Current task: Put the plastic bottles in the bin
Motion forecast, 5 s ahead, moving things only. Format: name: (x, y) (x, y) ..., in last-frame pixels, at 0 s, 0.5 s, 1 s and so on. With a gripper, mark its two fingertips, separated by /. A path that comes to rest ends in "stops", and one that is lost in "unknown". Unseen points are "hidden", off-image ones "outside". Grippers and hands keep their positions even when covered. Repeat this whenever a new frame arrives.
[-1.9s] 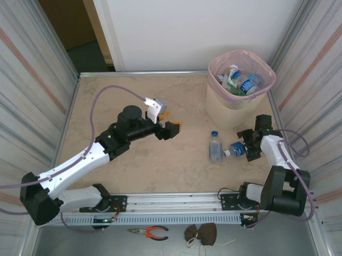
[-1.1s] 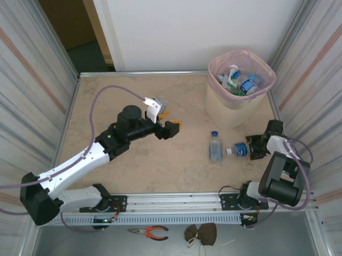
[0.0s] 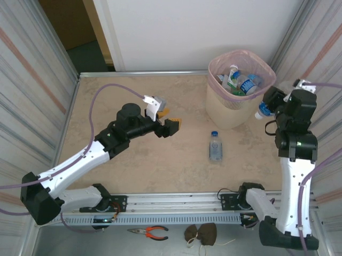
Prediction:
white-capped bottle with blue label: (274, 99) (248, 70) (234, 66) (227, 78) (225, 83) stops
robot's left gripper: (170, 111)/(181, 121) (168, 111)/(180, 120) (166, 110)/(177, 119) (165, 110)/(176, 120) (165, 110)/(177, 120) (166, 111)/(177, 120) (166, 108)/(178, 117) (157, 101)/(170, 109) (156, 103)/(169, 111) (151, 109)/(164, 117) (150, 114)/(163, 121)
robot's right gripper: (274, 90)/(286, 96) (244, 62)/(257, 61) (227, 58)/(238, 55) (219, 70)/(233, 67) (223, 62)/(232, 59) (218, 75)/(223, 74) (221, 68)/(227, 67) (200, 90)/(207, 88) (188, 115)/(196, 112) (198, 129)/(208, 128) (205, 143)/(219, 143)

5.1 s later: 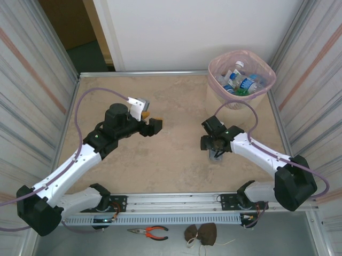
clear bottle with blue cap: (215, 147) (215, 147) (215, 142) (215, 119) (226, 79) (233, 62) stops
robot's left gripper: (150, 114)/(163, 121) (150, 114)/(163, 121) (149, 114)/(161, 121) (148, 113)/(161, 120) (147, 113)/(160, 120) (147, 113)/(159, 120) (146, 114)/(159, 121) (144, 113)/(157, 119) (137, 114)/(151, 119) (116, 118)/(134, 119) (102, 128)/(122, 127)
robot's right gripper: (205, 144)/(220, 145) (208, 147)/(220, 148) (210, 147)/(221, 147) (209, 124)/(220, 126) (224, 75)/(231, 80) (233, 54)/(238, 63) (236, 50)/(242, 65) (236, 40)/(242, 53) (225, 46)/(230, 57) (232, 59)/(243, 68) (228, 111)/(246, 114)

